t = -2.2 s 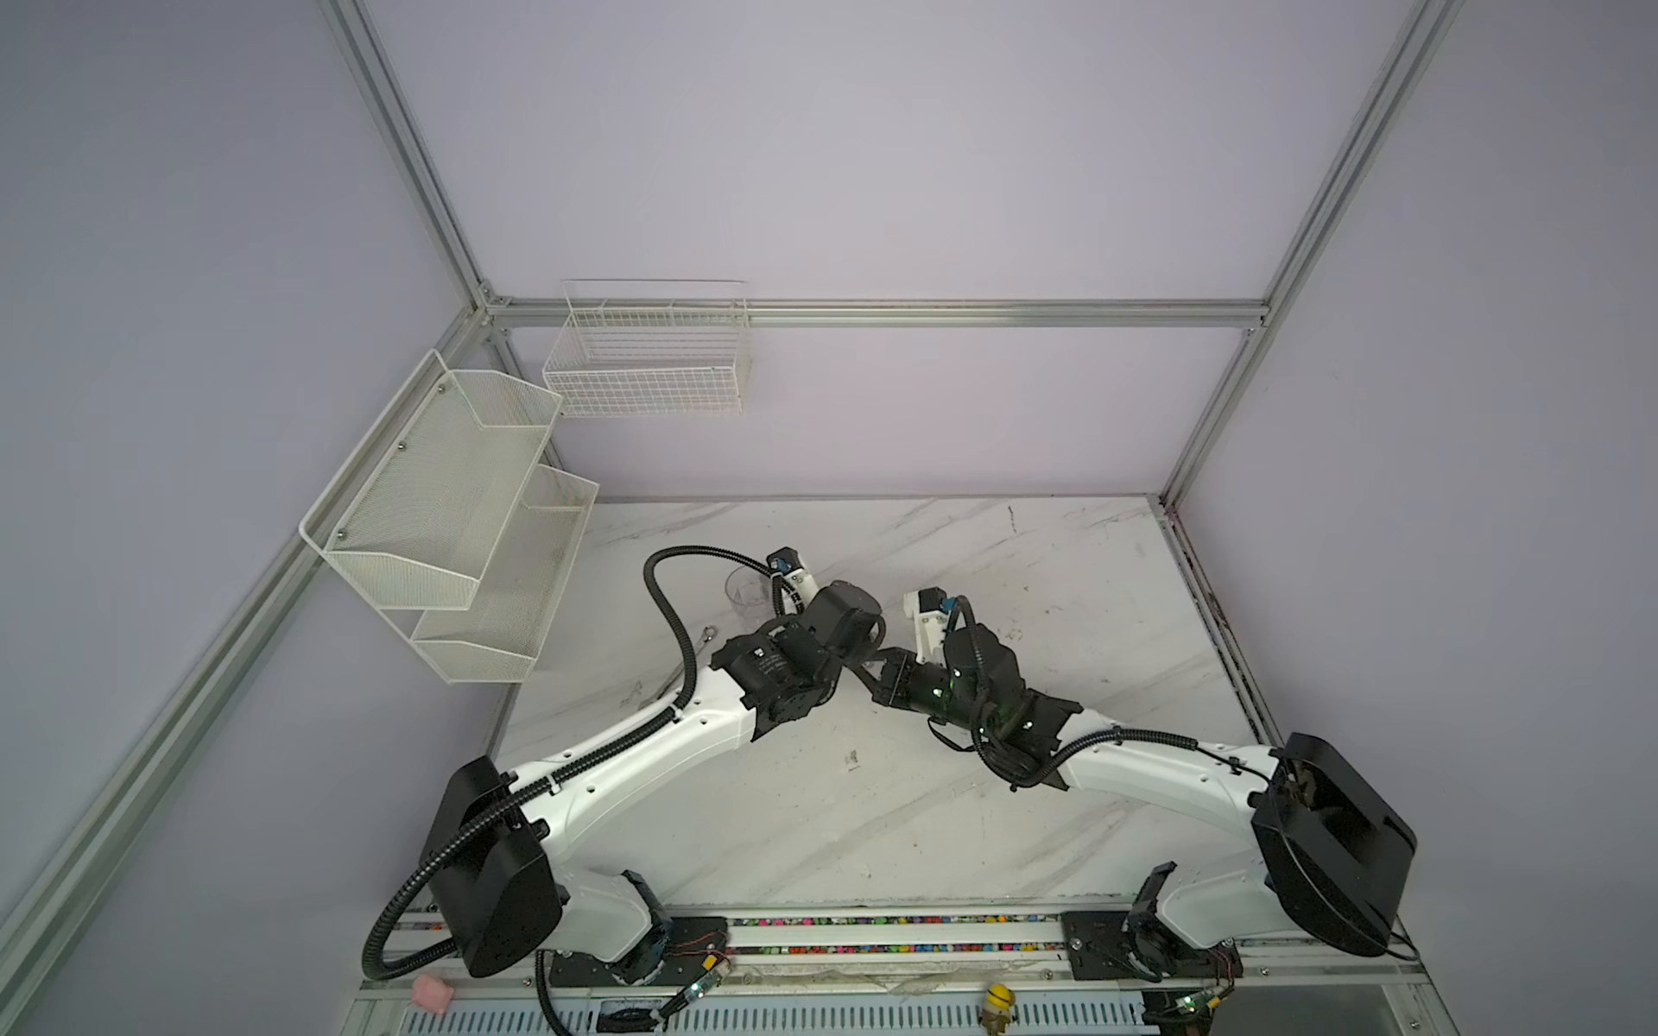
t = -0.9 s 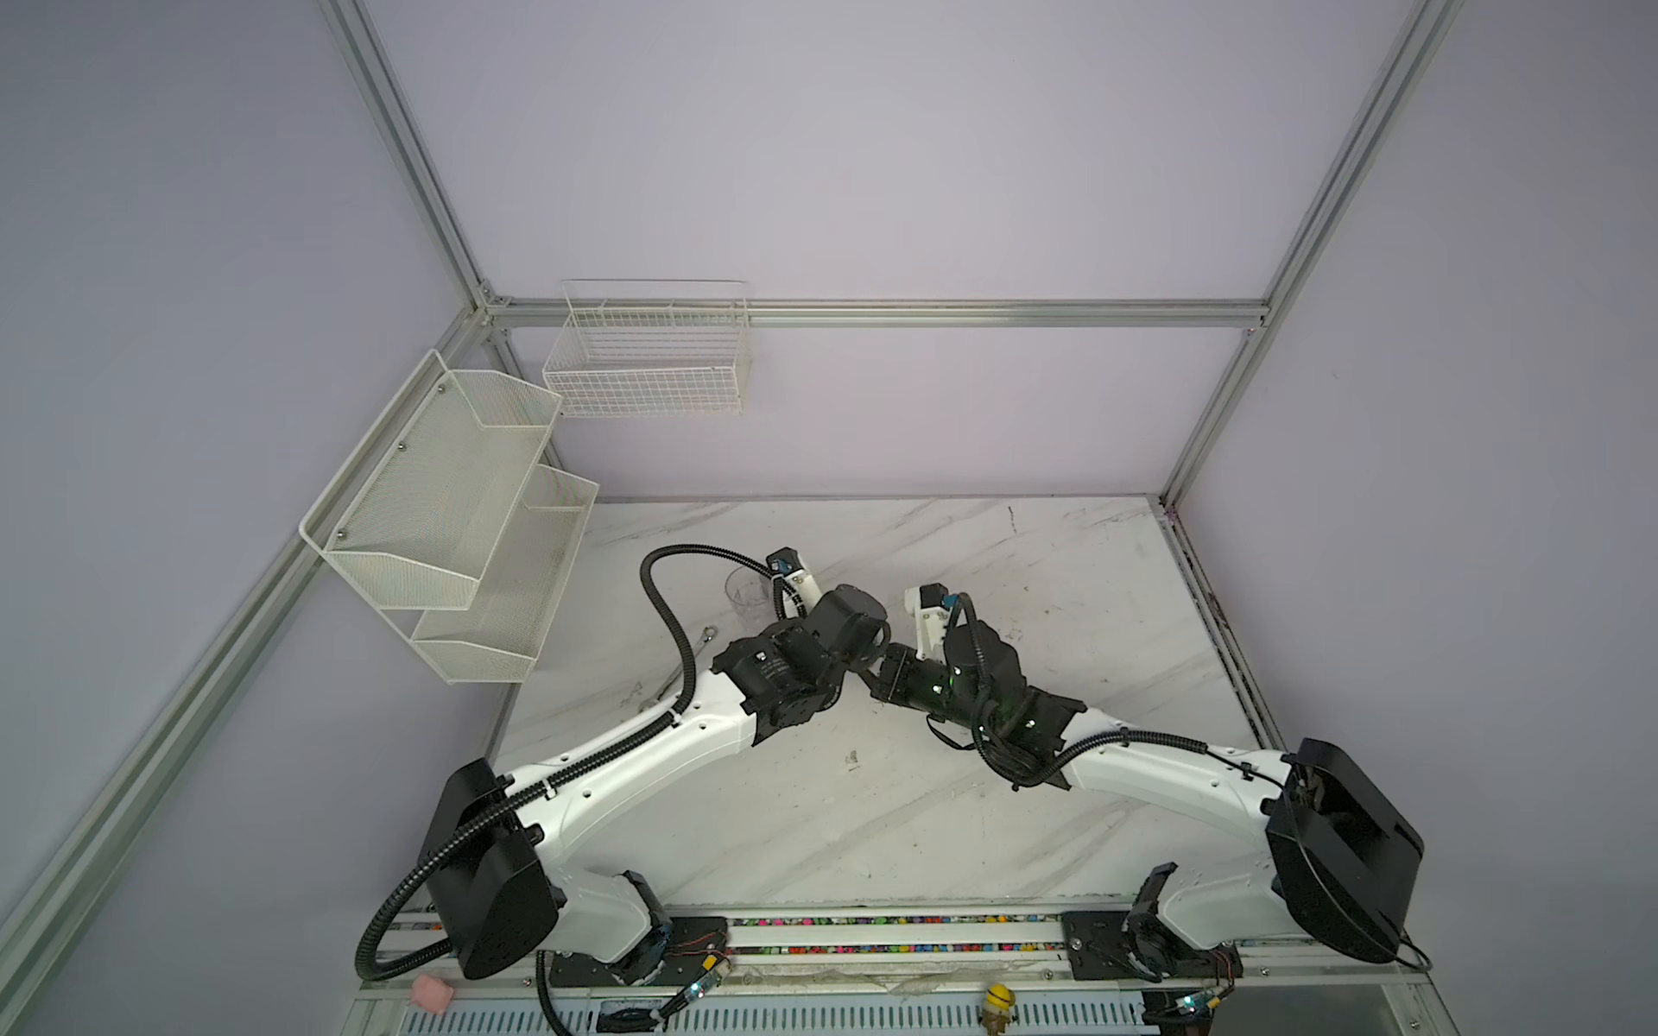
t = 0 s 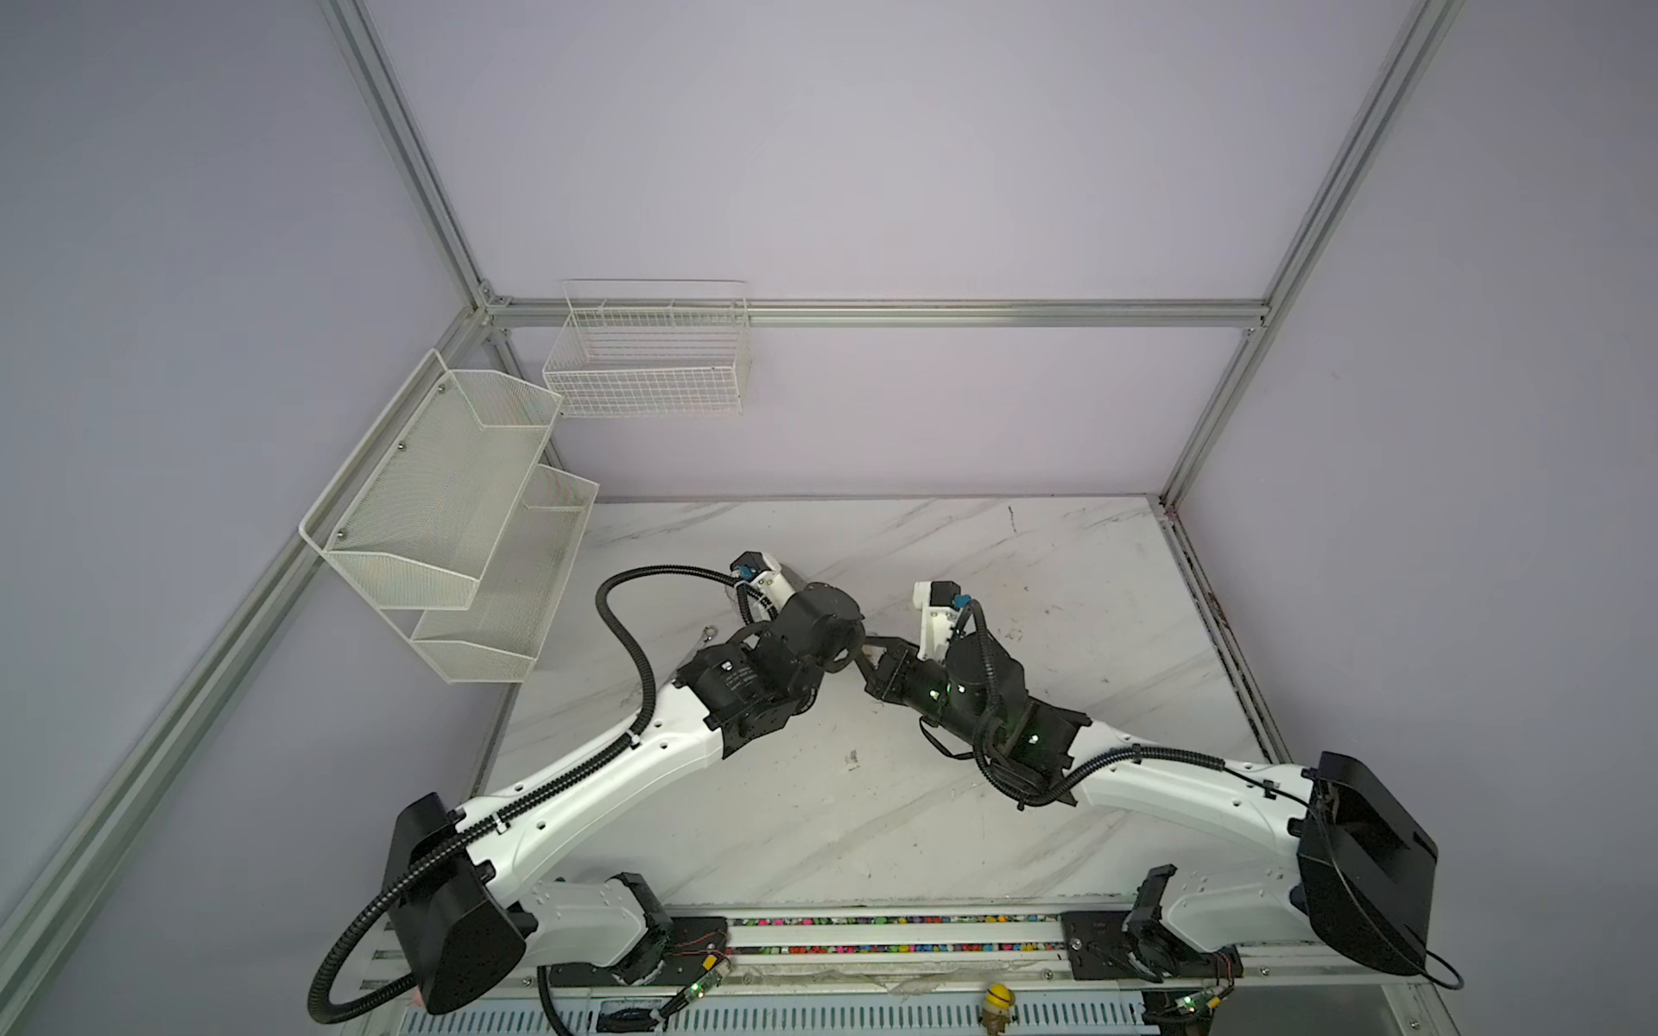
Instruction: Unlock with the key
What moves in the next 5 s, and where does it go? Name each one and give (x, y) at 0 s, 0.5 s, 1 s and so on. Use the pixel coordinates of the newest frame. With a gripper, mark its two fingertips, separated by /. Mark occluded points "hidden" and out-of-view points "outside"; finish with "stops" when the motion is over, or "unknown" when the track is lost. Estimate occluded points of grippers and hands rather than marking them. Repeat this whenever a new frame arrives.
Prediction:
robot's left gripper: (818, 612)/(834, 600) (833, 604)/(847, 591) (836, 603)/(849, 589) (844, 600)/(856, 586) (847, 594)/(858, 580) (845, 597)/(856, 584) (844, 607)/(856, 594) (867, 606)/(868, 605) (837, 616)/(862, 603) (839, 596)/(881, 583) (839, 592)/(875, 580)
robot's right gripper: (850, 639)/(852, 639) (865, 629)/(867, 629) (866, 627)/(869, 627) (859, 620)/(861, 619) (856, 610)/(858, 610) (853, 614)/(855, 614) (853, 624)/(854, 624) (868, 608)/(869, 609) (876, 610)/(878, 610) (863, 617)/(865, 617) (861, 625)/(863, 624)

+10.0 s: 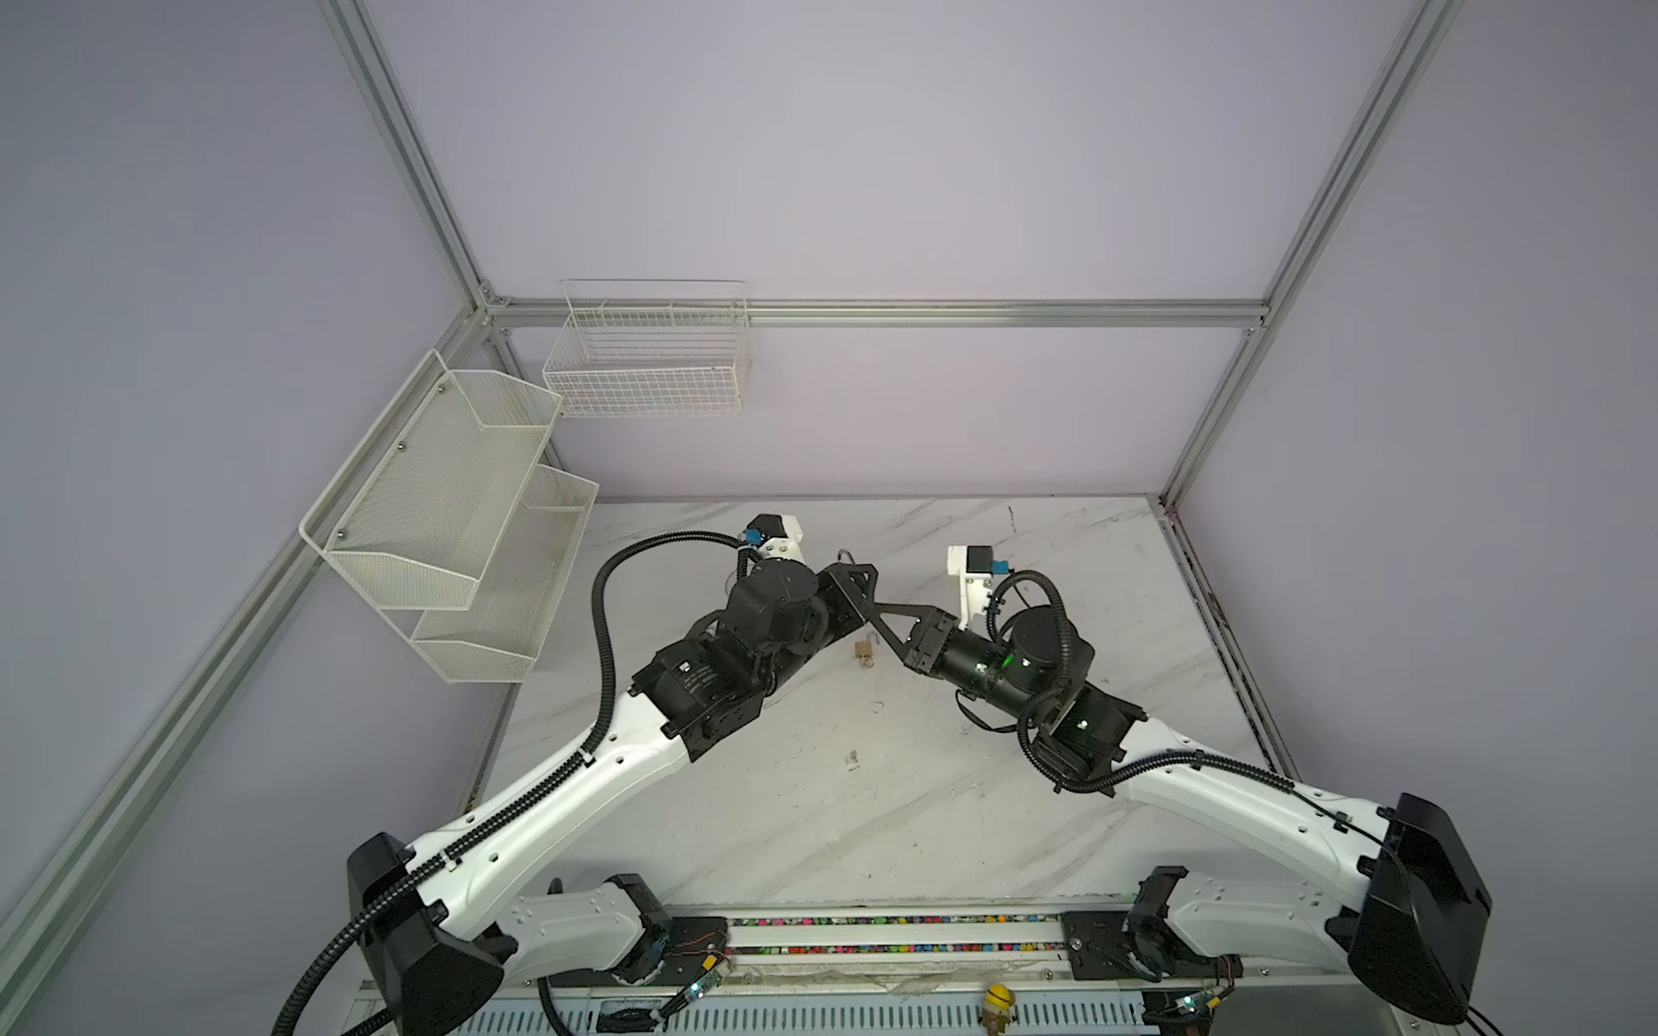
black padlock: (847, 570) (849, 613) (860, 655) (871, 661) (877, 663) (882, 663) (878, 676) hidden hidden (876, 746) (876, 746)
robot's left gripper: (859, 584)/(876, 573) (845, 611)/(866, 613) (858, 652)/(876, 667) (868, 651)/(885, 667) (869, 652)/(885, 669) (873, 645)/(890, 661) (869, 674)/(887, 686) (857, 728)/(877, 731) (856, 745)/(876, 745) (852, 741)/(889, 740) (728, 619)/(797, 595)
robot's right gripper: (865, 611)/(866, 612) (902, 620)/(921, 620) (888, 625)/(920, 619) (866, 623)/(905, 615) (884, 630)/(925, 619) (900, 648)/(939, 634) (951, 635)/(1003, 638) (988, 622)/(1040, 639) (983, 624)/(1032, 640) (985, 614)/(1033, 633) (1096, 557)/(1146, 596)

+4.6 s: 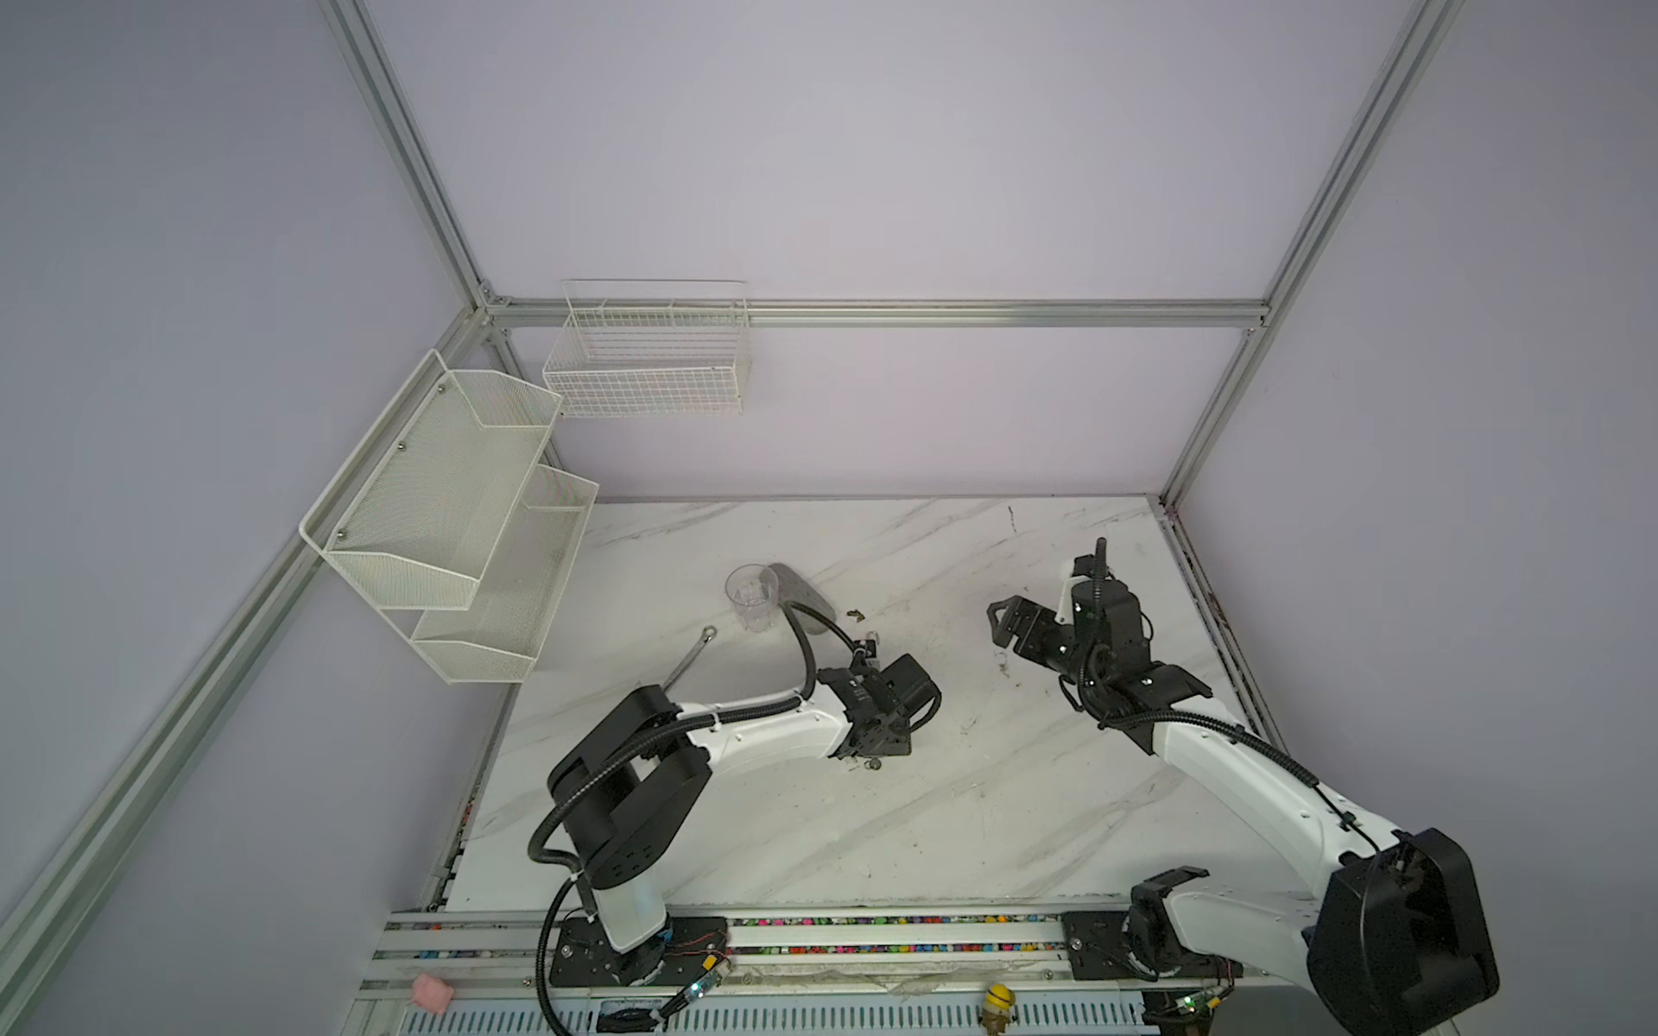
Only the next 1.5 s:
robot's left gripper: (849, 732)/(894, 730) (670, 620)/(738, 592) (602, 657)/(668, 639) (618, 656)/(682, 643)
robot's right gripper: (993, 607)/(1041, 628) (1113, 560)/(1167, 599) (1099, 596)/(1158, 622) (1060, 591)/(1121, 600)

